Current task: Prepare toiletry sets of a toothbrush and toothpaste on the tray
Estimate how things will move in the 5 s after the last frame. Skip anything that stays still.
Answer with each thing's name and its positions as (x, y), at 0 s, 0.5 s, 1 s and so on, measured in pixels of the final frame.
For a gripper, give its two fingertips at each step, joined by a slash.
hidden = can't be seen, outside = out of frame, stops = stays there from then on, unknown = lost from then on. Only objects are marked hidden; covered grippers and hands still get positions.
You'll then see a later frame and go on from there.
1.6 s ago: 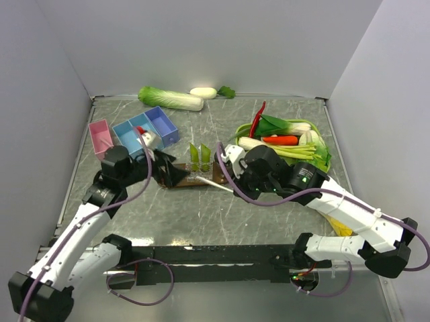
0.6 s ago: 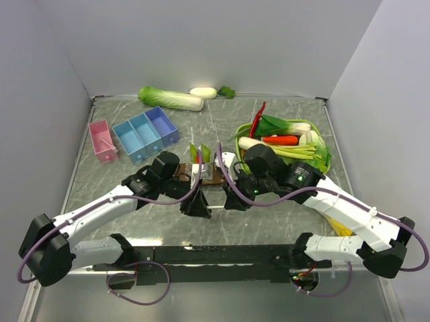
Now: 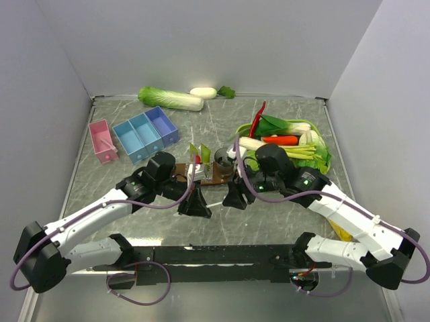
white toothbrush: (205, 207) (209, 197) (210, 191) (210, 190) (209, 191) (209, 191) (209, 191) (210, 191) (224, 173) (225, 167) (224, 165)
robot's left gripper: (211, 215)/(211, 216) (212, 209)/(212, 210) (209, 196)/(209, 197) (209, 197)/(210, 198) (209, 199)/(209, 200) (206, 199)/(207, 200) (207, 199)/(208, 200) (203, 188)/(212, 206) (176, 155)/(193, 167) (154, 149)/(174, 152) (153, 151)/(173, 153)
robot's right gripper: (223, 203)/(228, 193) (231, 187)/(239, 175) (226, 182)/(235, 180) (223, 176)/(229, 176) (221, 178)/(223, 178) (218, 180)/(220, 180) (216, 183)/(217, 183) (216, 183)/(217, 183) (240, 167)/(243, 167) (237, 161)/(240, 160) (231, 162)/(234, 160)

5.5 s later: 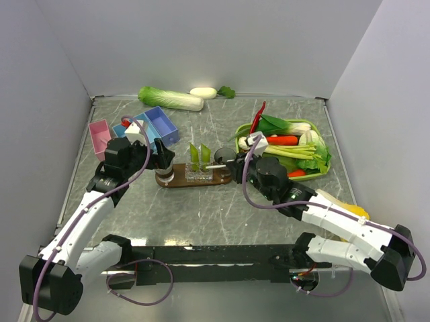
white toothbrush: (222, 166) (217, 167) (213, 167) (209, 167) hidden hidden hidden hidden hidden (206, 173) (206, 173)
robot's left gripper: (153, 151)/(174, 153) (154, 151)/(174, 153) (155, 151)/(175, 154) (155, 151)/(175, 154) (156, 151)/(175, 154) (156, 151)/(176, 154) (157, 151)/(176, 155) (157, 151)/(176, 155) (154, 151)/(174, 153) (111, 153)/(127, 145) (106, 155)/(118, 147)
robot's right gripper: (227, 163)/(230, 161) (221, 164)/(224, 162) (214, 163)/(217, 161) (210, 162)/(213, 160) (205, 163)/(208, 161) (203, 165)/(206, 163) (201, 165)/(204, 163) (197, 168)/(206, 161) (194, 169)/(208, 158) (227, 136)/(242, 131) (231, 147)/(245, 142)

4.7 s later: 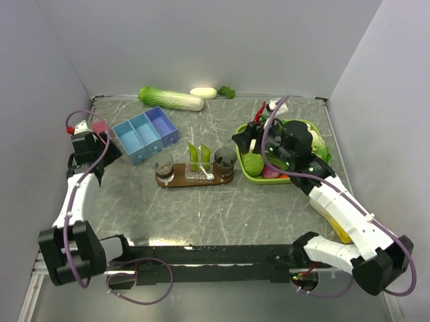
pink toothbrush: hidden hidden hidden hidden hidden (125, 136) (150, 145) (173, 157) (175, 161) (177, 161) (178, 169)
robot's left gripper: (105, 158)/(118, 149) (106, 153)/(117, 145) (109, 153)/(117, 148) (112, 150)/(114, 148) (108, 147)/(111, 146) (107, 148)/(110, 146) (148, 158)/(151, 158) (161, 172)/(164, 173) (160, 174)/(163, 175) (162, 173)/(165, 174) (164, 180)/(167, 180)
robot's right gripper: (232, 136)/(248, 131) (232, 147)/(245, 142) (233, 146)/(246, 141) (233, 148)/(246, 142) (234, 147)/(248, 142) (237, 151)/(250, 145) (239, 153)/(252, 147) (239, 155)/(253, 149) stops

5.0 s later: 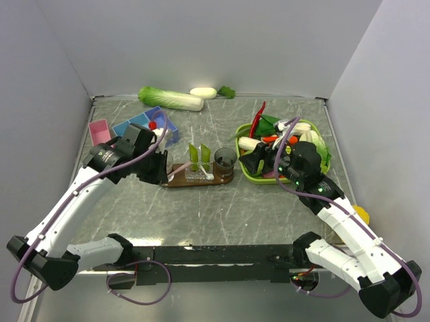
pink toothbrush: (178, 170) (180, 171) (182, 170) (184, 169) (185, 170) stops
robot's left gripper: (164, 180)/(167, 181) (166, 180)/(170, 181) (169, 178)/(172, 179) (171, 175)/(174, 176) (172, 176)/(175, 177) (174, 175)/(177, 176) (176, 174)/(179, 175) (176, 173)/(179, 174) (178, 173)/(181, 173) (179, 174)/(182, 175) (176, 173)/(184, 175)

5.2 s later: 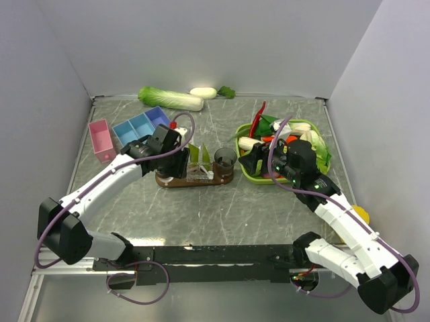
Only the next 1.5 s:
robot's left gripper: (175, 172)/(186, 175) (171, 162)/(192, 167) (164, 138)/(187, 139) (141, 138)/(165, 135)
robot's right gripper: (240, 158)/(254, 152) (239, 159)/(254, 154) (242, 158)/(260, 154) (255, 154)/(275, 150)

